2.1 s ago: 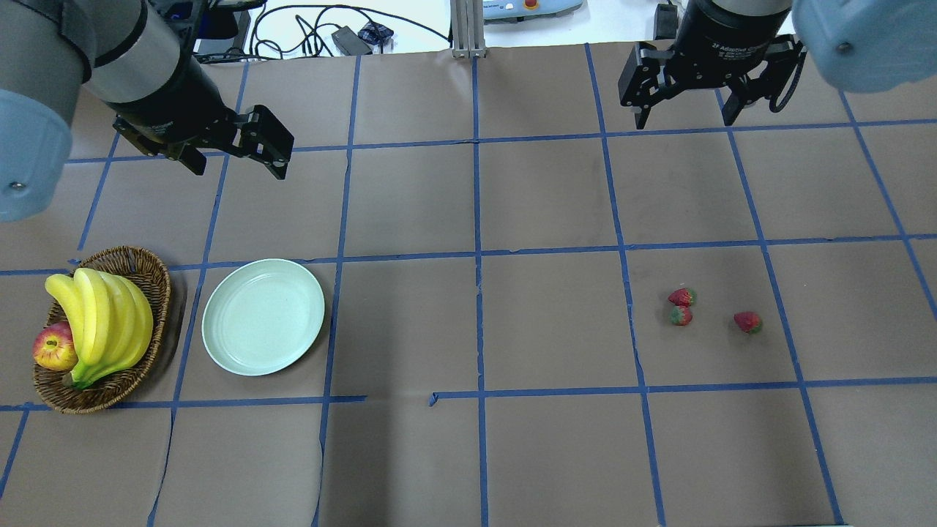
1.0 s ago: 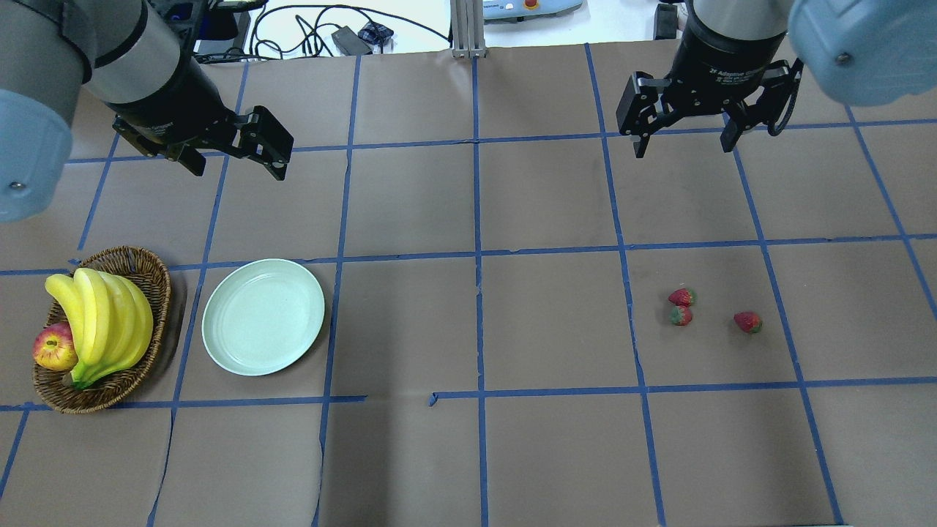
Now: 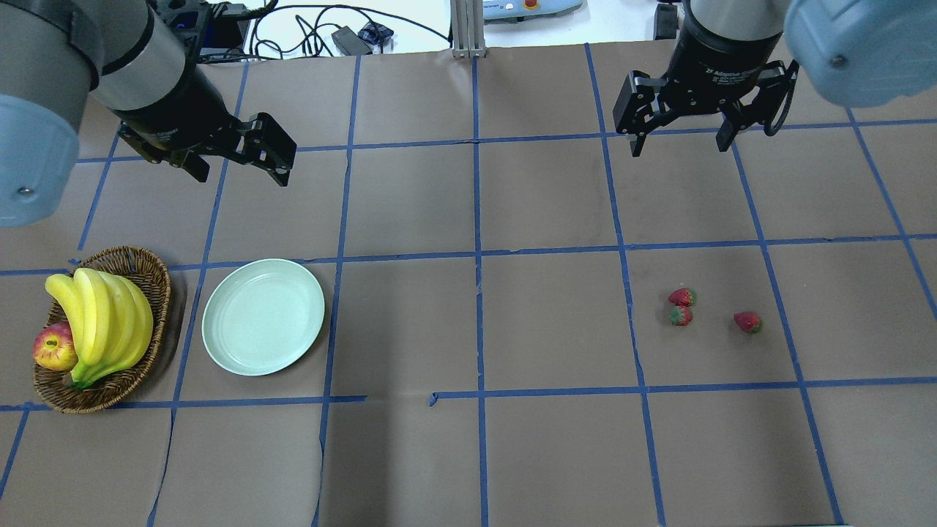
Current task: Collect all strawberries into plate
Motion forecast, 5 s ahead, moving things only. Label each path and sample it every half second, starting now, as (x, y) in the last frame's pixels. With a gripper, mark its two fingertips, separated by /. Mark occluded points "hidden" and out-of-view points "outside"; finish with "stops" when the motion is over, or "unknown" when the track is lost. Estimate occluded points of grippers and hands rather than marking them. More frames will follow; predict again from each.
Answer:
red strawberry: (748, 321) (748, 321) (748, 321) (748, 321) (748, 321) (748, 321) (748, 321) (748, 321) (750, 314) (755, 300) (760, 286)
robot's right gripper: (638, 150)/(717, 147) (675, 165)/(751, 166) (737, 194)/(808, 194) (756, 226)/(822, 218) (747, 281)/(807, 267) (755, 329)/(810, 313) (736, 318)/(787, 303) (725, 313)/(776, 301) (724, 316)/(771, 309) (735, 318)/(753, 316) (750, 294)/(769, 290)

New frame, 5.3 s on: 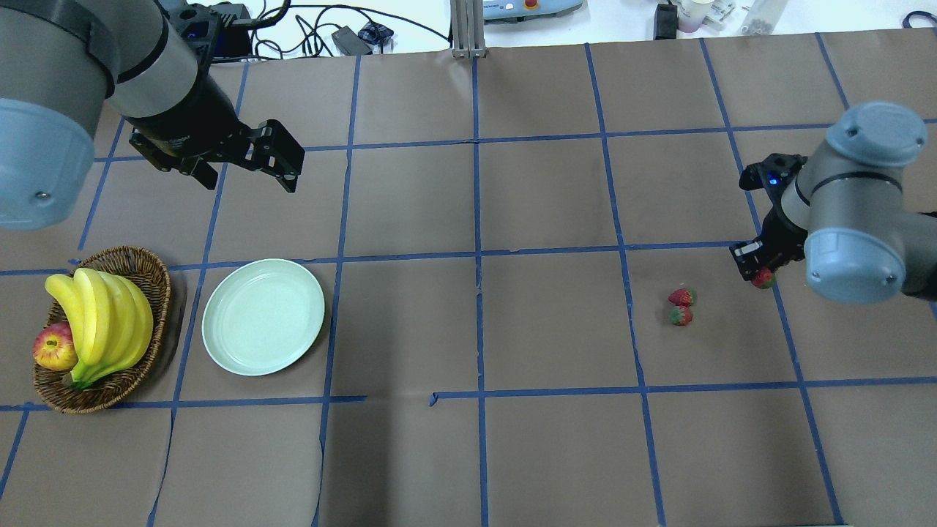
red strawberry: (763, 278) (663, 252) (555, 249) (466, 272) (435, 285) (430, 291) (425, 298) stops
robot's right gripper: (735, 256)/(754, 252) (657, 234)/(676, 232) (545, 243)/(564, 242) (438, 269)/(456, 268) (419, 291)/(438, 291) (406, 283)/(457, 284) (473, 248)/(527, 244) (590, 231)/(645, 225) (659, 259)/(716, 260) (658, 294)/(712, 296) (669, 300)/(696, 300)

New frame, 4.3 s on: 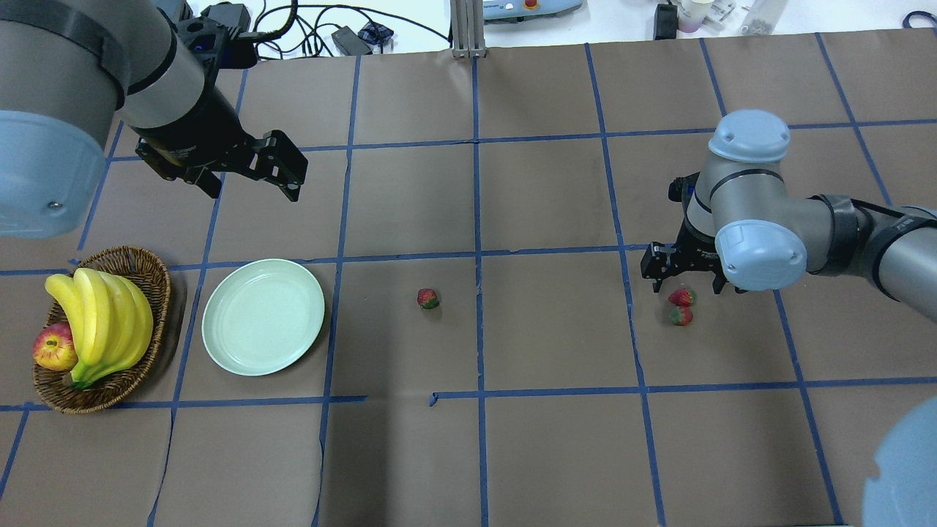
red strawberry: (682, 297) (683, 287) (684, 276) (615, 262) (527, 250) (491, 270) (458, 293) stops
robot's right gripper: (658, 287)/(713, 289) (662, 299)/(705, 300) (672, 289)/(694, 290) (623, 248)/(645, 246) (512, 252)/(535, 252) (446, 284)/(467, 286) (440, 294)/(468, 297) (448, 266)/(500, 268) (548, 242)/(603, 238) (632, 273)/(686, 264) (651, 313)/(702, 304)

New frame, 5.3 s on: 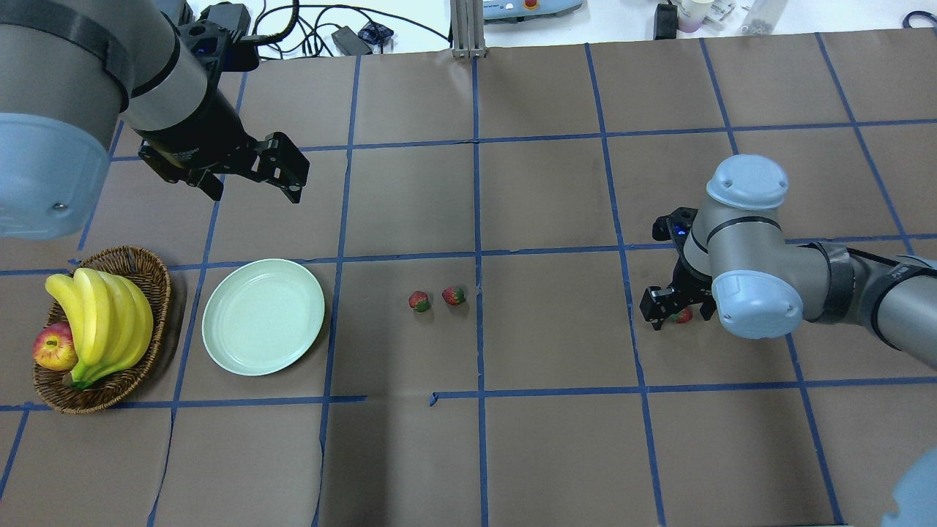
red strawberry: (681, 313) hidden hidden hidden (712, 280) (712, 280) (712, 280) (712, 280) hidden (707, 266) (651, 264)
robot's right gripper: (655, 323)/(704, 314) (677, 325)/(696, 321) (682, 312)/(687, 311) (688, 301)/(696, 299) (678, 280)/(724, 263) (681, 288)/(728, 269) (693, 294)/(729, 278) (695, 295)/(729, 280) (701, 292)/(721, 283) (701, 278)/(716, 272) (643, 262)/(660, 258)

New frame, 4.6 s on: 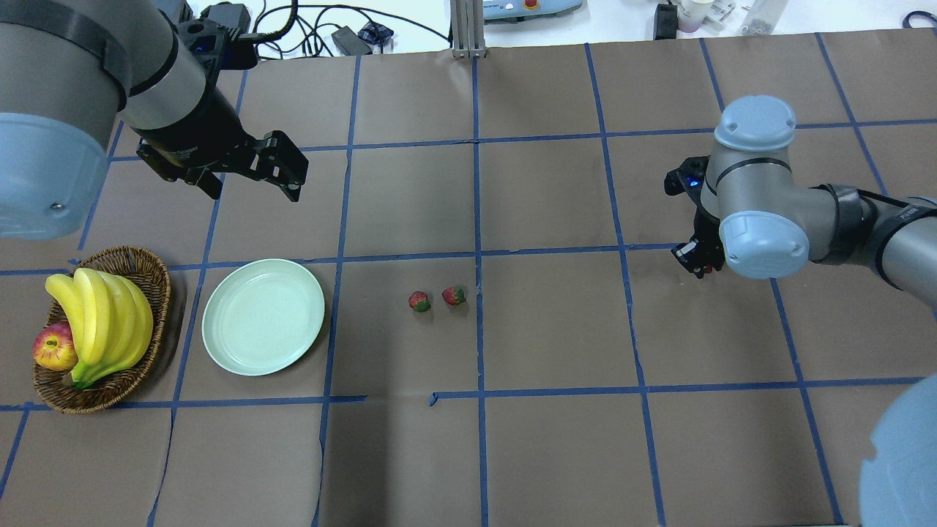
red strawberry: (707, 266) (637, 264) (550, 281) (450, 328) (441, 335) stops
robot's left gripper: (222, 193)/(294, 194) (221, 192)/(294, 193) (221, 192)/(294, 193) (222, 192)/(294, 194) (221, 193)/(294, 194) (227, 196)/(298, 197) (240, 208)/(311, 212) (247, 214)/(317, 217) (269, 214)/(338, 214) (332, 235)/(396, 232) (350, 249)/(410, 241)
robot's right gripper: (697, 272)/(712, 266) (624, 263)/(641, 260) (514, 297)/(531, 297) (441, 334)/(458, 336) (429, 337)/(454, 339) (465, 283)/(523, 284) (574, 189)/(648, 185) (670, 115)/(752, 111) (684, 132)/(770, 129) (683, 152)/(769, 150) (681, 171)/(766, 170)

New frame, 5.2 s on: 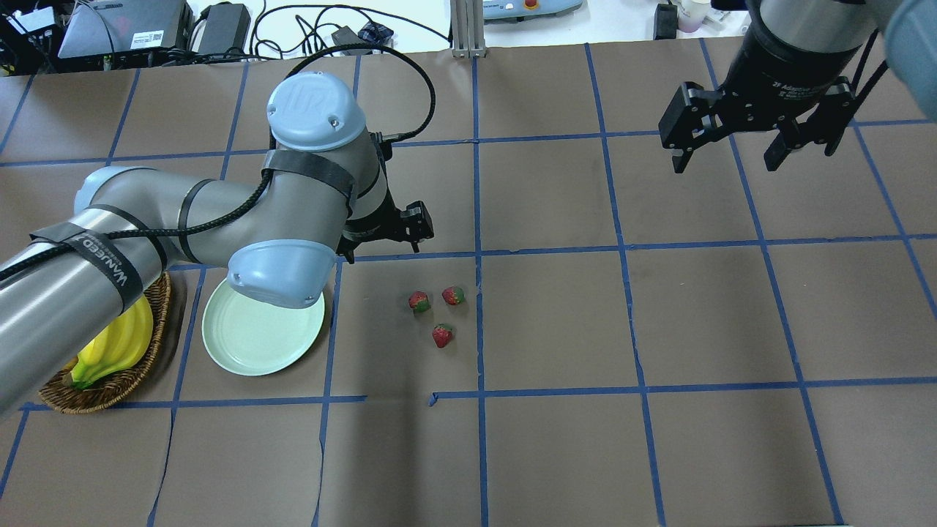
red strawberry: (419, 302) (419, 302) (419, 302) (413, 302) (409, 291) (330, 294) (268, 302) (261, 322) (266, 356) stops
robot's left gripper: (354, 257)/(412, 245) (375, 274)/(427, 259) (386, 297)/(433, 293) (404, 305)/(425, 304) (393, 287)/(412, 287) (323, 283)/(342, 283) (259, 311)/(278, 313) (267, 297)/(307, 298) (359, 274)/(400, 272) (423, 279)/(461, 273) (441, 290)/(475, 285)

